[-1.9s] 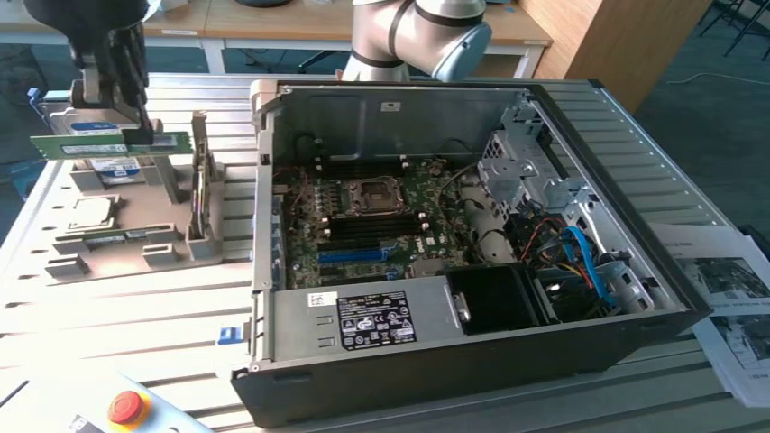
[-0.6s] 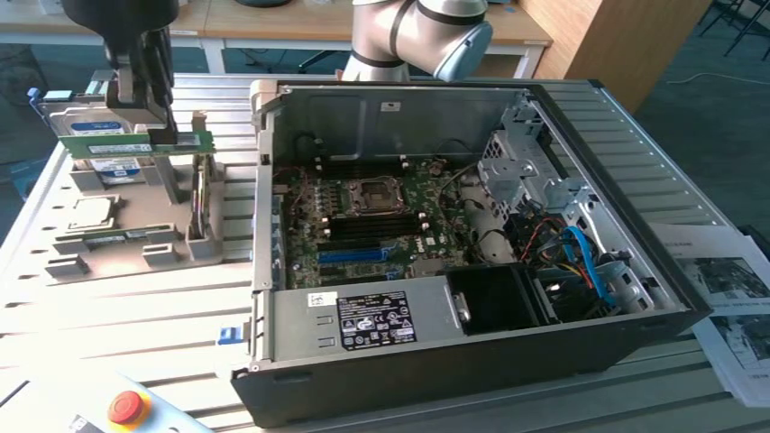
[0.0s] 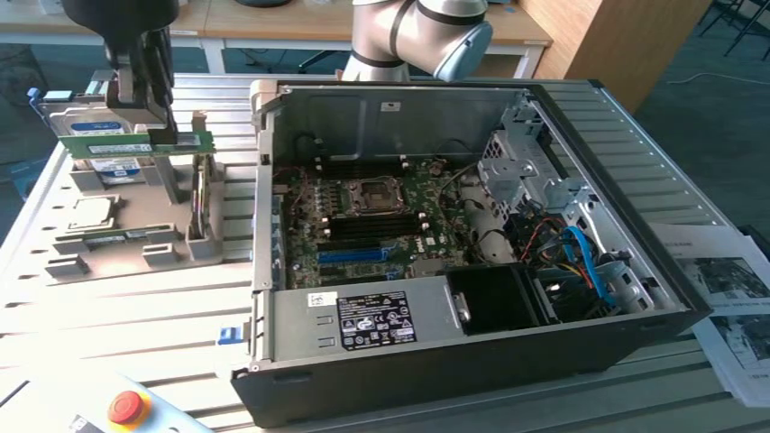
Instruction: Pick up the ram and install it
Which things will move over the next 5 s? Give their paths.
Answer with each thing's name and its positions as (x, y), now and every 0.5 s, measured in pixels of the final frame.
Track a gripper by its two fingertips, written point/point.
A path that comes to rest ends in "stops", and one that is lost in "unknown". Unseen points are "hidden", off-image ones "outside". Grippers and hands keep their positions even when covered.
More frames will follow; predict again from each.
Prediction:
green RAM stick: (137, 144) (137, 144) (139, 144) (143, 144) (148, 144) (153, 143) (158, 142) (157, 140) (157, 139) (162, 140) (175, 139)
gripper: (167, 142)/(167, 143) (167, 142)/(167, 143) (167, 142)/(167, 143) (172, 142)/(172, 143) (184, 142)/(184, 143) (187, 142)/(186, 143) (186, 140)/(186, 141) (185, 137)/(185, 138) (185, 137)/(185, 138) (190, 136)/(189, 137) (202, 136)/(202, 137)

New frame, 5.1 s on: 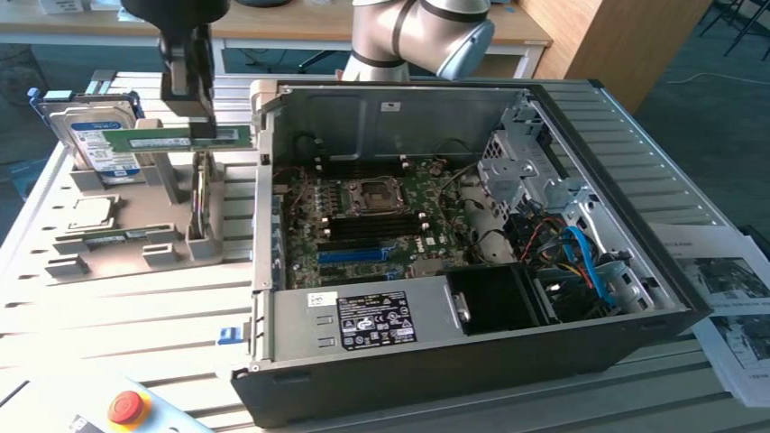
green RAM stick: (178, 138) (193, 138) (209, 137) (224, 137) (239, 136) (255, 136) (271, 136) (287, 135) (303, 135) (319, 133) (330, 133)
gripper: (205, 136)/(205, 137) (220, 136)/(219, 137) (234, 135)/(234, 136) (249, 135)/(249, 136) (263, 134)/(263, 135) (279, 134)/(279, 135) (295, 133)/(295, 134) (311, 133)/(312, 134) (328, 132)/(328, 133) (342, 132)/(342, 133) (353, 131)/(354, 132)

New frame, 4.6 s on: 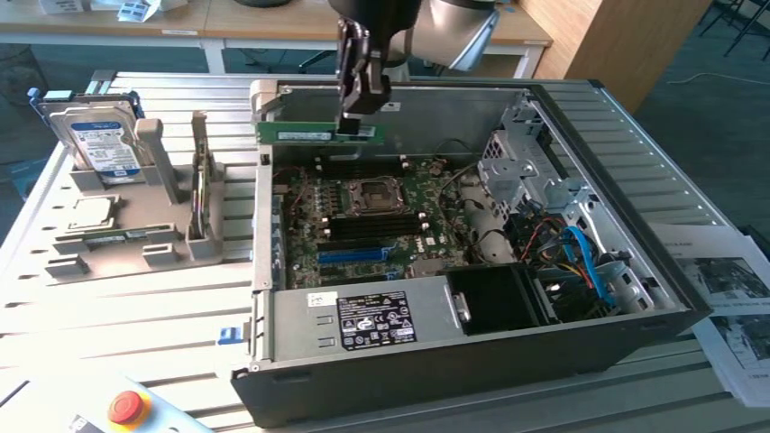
green RAM stick: (321, 133) (332, 133) (342, 132) (350, 130) (359, 129) (366, 128) stops
gripper: (345, 131)/(345, 133) (356, 131)/(356, 132) (366, 130)/(366, 131) (374, 129)/(374, 130) (382, 128)/(383, 129) (390, 127)/(391, 128) stops

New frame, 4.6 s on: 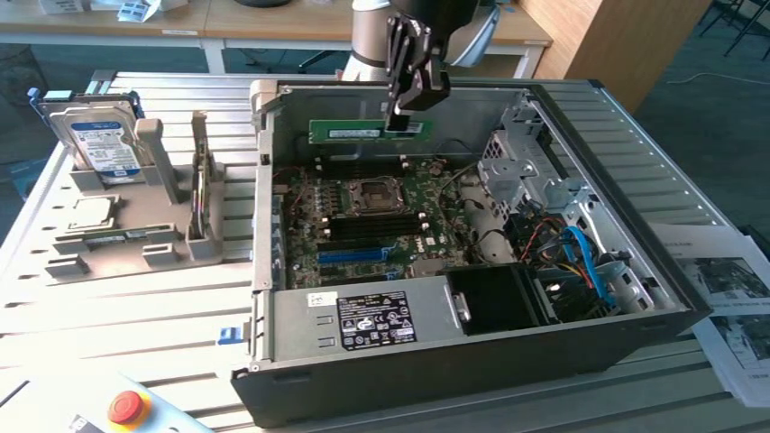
green RAM stick: (371, 131) (371, 131) (371, 131) (372, 131) (373, 132) (374, 133) (374, 139) (373, 145) (381, 147) (391, 146) (391, 144)
gripper: (393, 128)/(394, 129) (395, 128)/(395, 129) (395, 128)/(395, 129) (395, 128)/(395, 129) (395, 129)/(396, 130) (397, 131)/(397, 132) (396, 135)/(397, 136) (396, 141)/(396, 142) (395, 143)/(395, 144) (413, 142)/(413, 144) (413, 141)/(413, 142)

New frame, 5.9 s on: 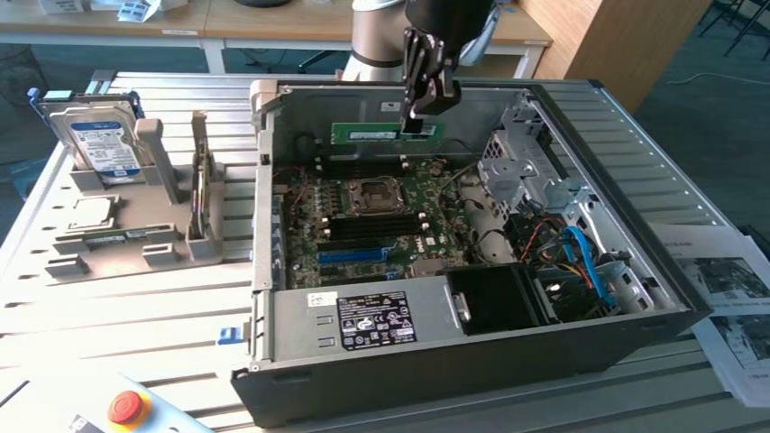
green RAM stick: (389, 132) (389, 131) (389, 131) (389, 131) (388, 137) (387, 142) (386, 148) (385, 153) (384, 158) (383, 164) (381, 169)
gripper: (409, 130)/(409, 131) (408, 129)/(409, 130) (408, 129)/(409, 130) (408, 129)/(409, 130) (407, 133)/(408, 134) (406, 139)/(407, 140) (405, 145)/(405, 146) (404, 150)/(404, 151) (403, 156)/(403, 157) (402, 161)/(402, 162) (401, 167)/(401, 168)

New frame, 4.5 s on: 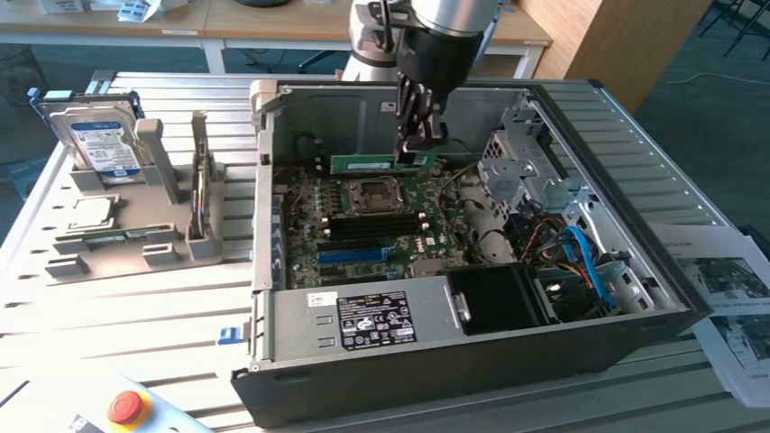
green RAM stick: (383, 164) (381, 169) (380, 174) (379, 179) (379, 185) (378, 189) (378, 190) stops
gripper: (402, 161)/(402, 162) (401, 167)/(401, 168) (400, 172)/(400, 173) (399, 177)/(399, 178) (398, 182)/(398, 183) (397, 187)/(397, 188) (396, 188)/(397, 189) stops

